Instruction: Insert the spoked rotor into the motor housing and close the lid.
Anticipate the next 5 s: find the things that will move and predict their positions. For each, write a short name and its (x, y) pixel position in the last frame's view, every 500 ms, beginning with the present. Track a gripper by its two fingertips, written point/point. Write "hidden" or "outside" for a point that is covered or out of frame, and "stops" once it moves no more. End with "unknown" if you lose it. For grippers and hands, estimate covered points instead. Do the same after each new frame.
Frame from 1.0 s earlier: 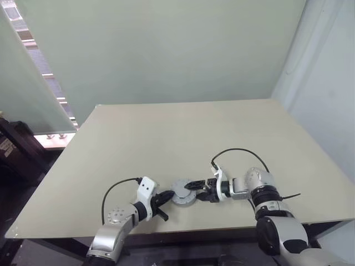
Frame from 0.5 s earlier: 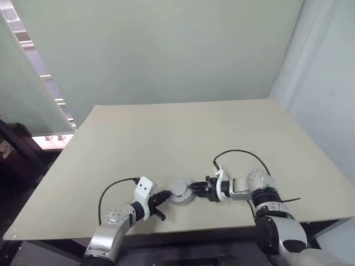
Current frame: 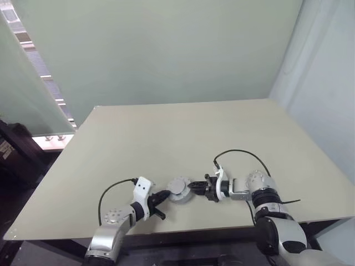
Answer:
gray round motor housing with lid: (180, 190) (175, 191) (171, 189) (169, 179) (169, 172) (168, 171) (167, 169) (161, 169) (141, 169) (120, 170) (120, 174)
left gripper: (168, 191)/(170, 193) (142, 182)/(154, 181) (144, 180)/(148, 184) (152, 176)/(150, 182) (161, 168)/(160, 175) (169, 165)/(167, 173) (168, 163)/(167, 171) (162, 163)/(161, 171) (144, 165)/(141, 173) (126, 167)/(120, 175) (121, 169)/(124, 173)
right gripper: (187, 186)/(191, 191) (184, 188)/(187, 192) (179, 186)/(182, 191) (178, 178)/(180, 183) (178, 173)/(180, 178) (177, 172)/(180, 177) (176, 171)/(179, 177) (173, 168)/(176, 177) (178, 168)/(174, 182) (183, 168)/(172, 187) (183, 168)/(173, 187)

